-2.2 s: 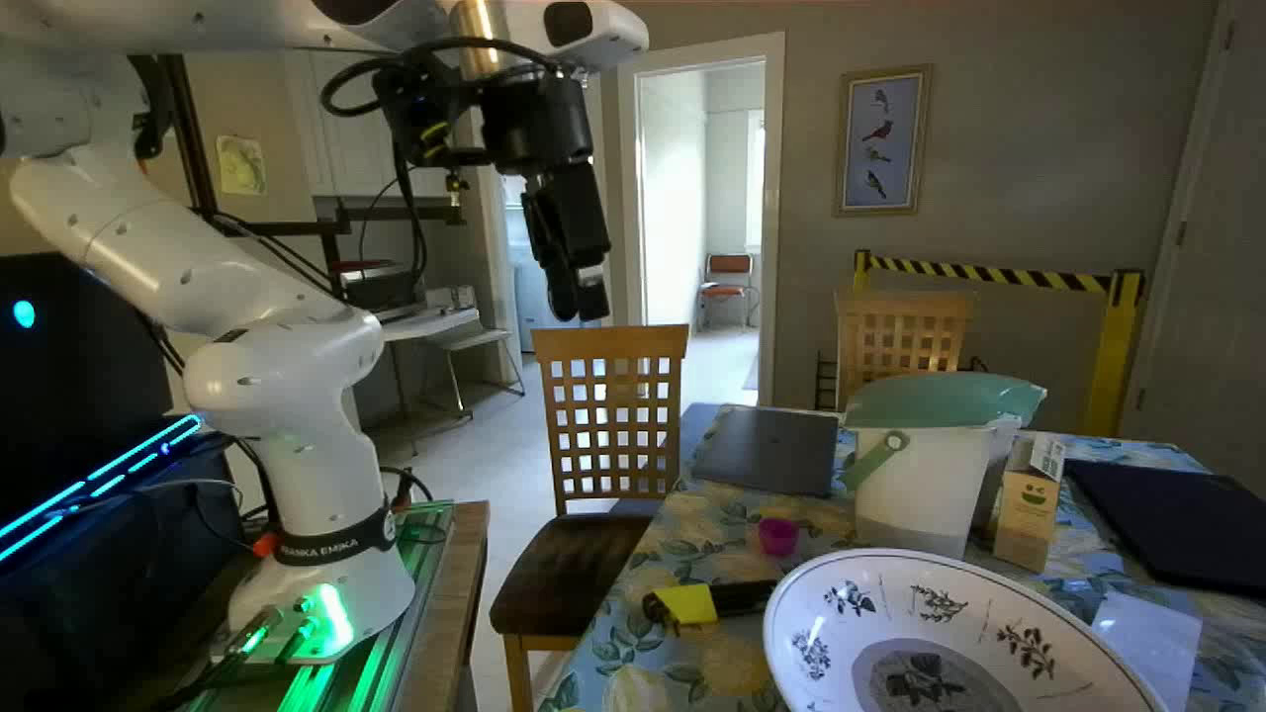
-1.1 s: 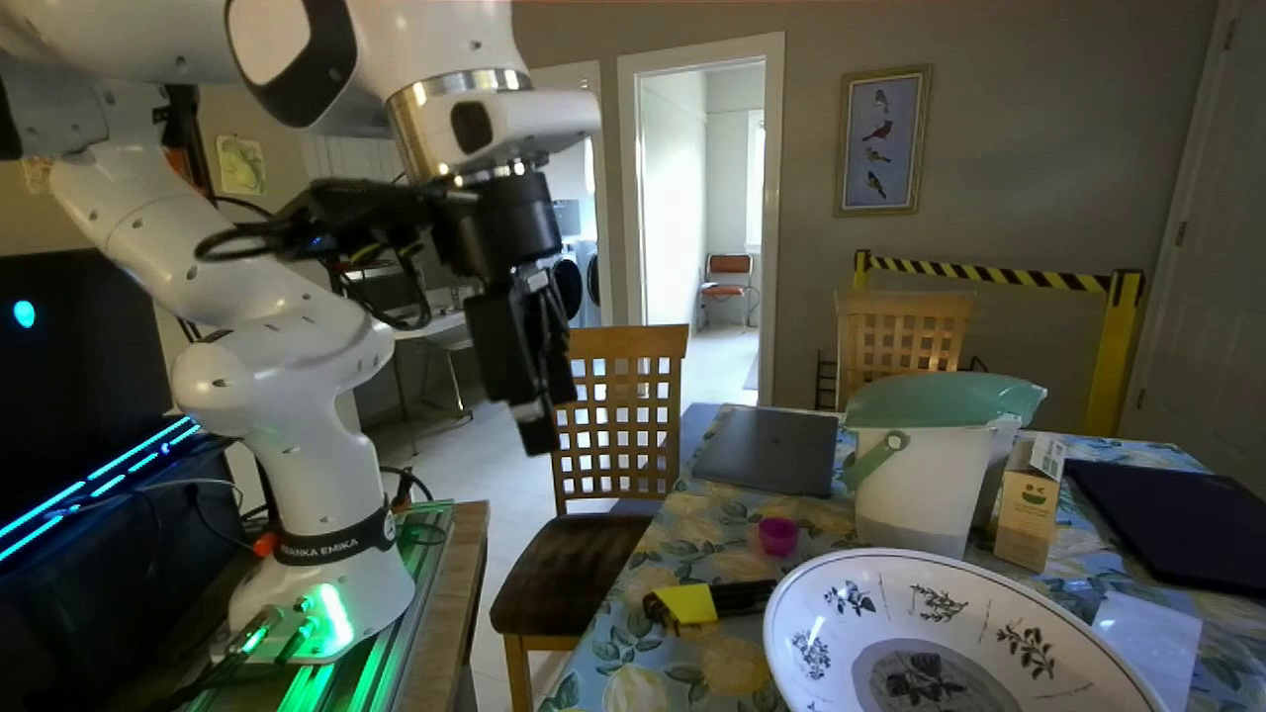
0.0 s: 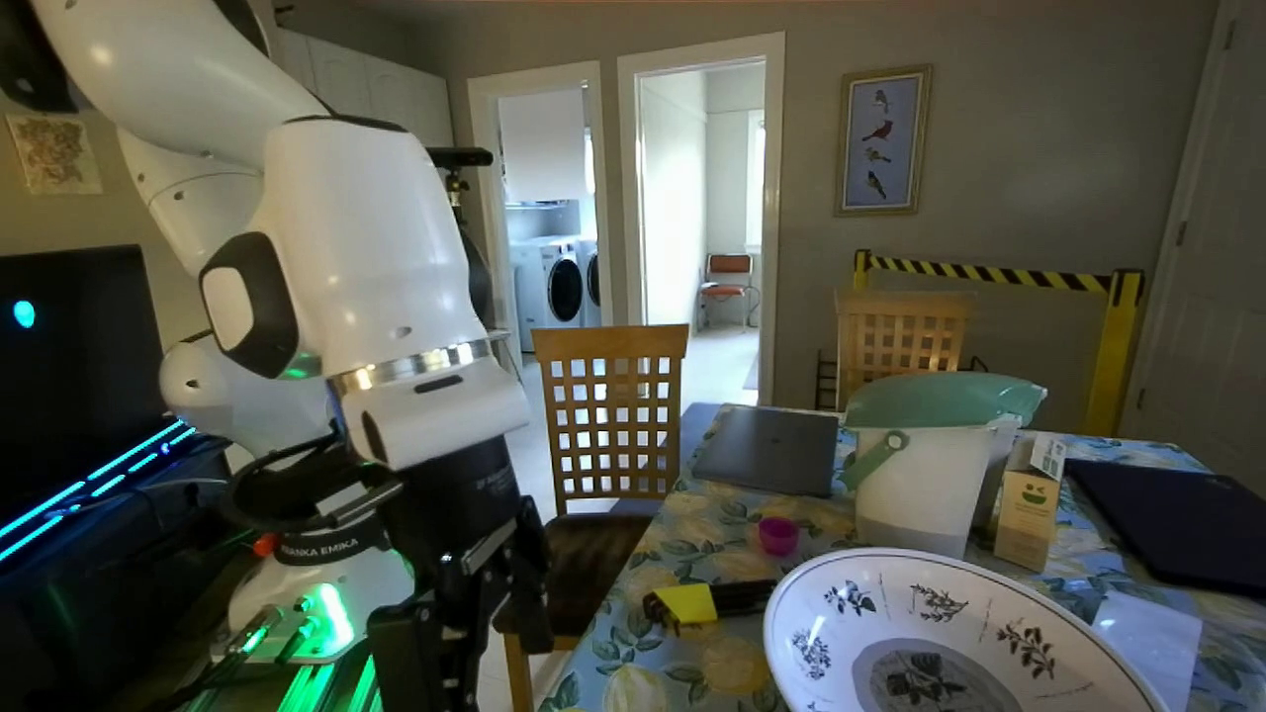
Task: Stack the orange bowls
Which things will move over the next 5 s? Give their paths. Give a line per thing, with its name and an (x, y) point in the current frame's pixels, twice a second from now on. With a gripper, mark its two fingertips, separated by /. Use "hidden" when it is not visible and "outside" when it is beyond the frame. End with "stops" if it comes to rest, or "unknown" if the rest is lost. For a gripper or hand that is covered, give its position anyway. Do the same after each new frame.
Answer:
gripper: outside/(538, 658) outside outside outside outside outside outside outside outside outside outside

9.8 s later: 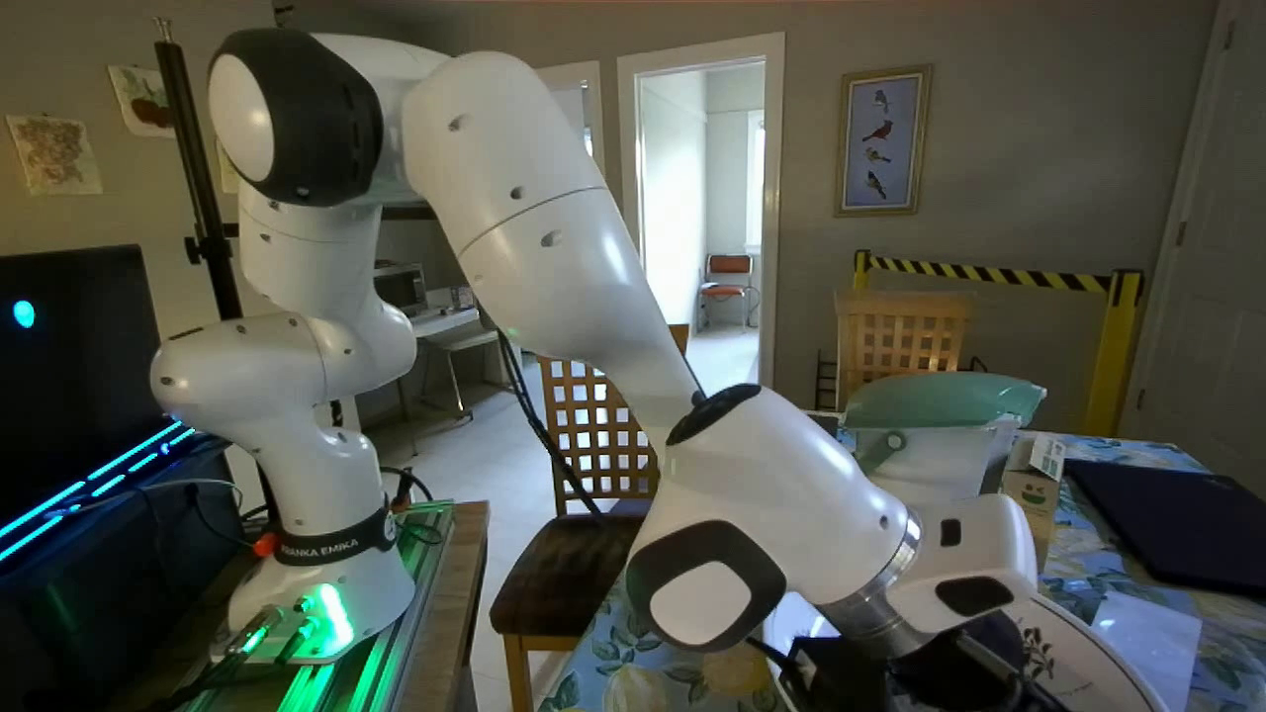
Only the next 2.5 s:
gripper: outside outside outside/(964, 676) outside/(911, 653) (962, 632)/(949, 543) (885, 540)/(895, 479)

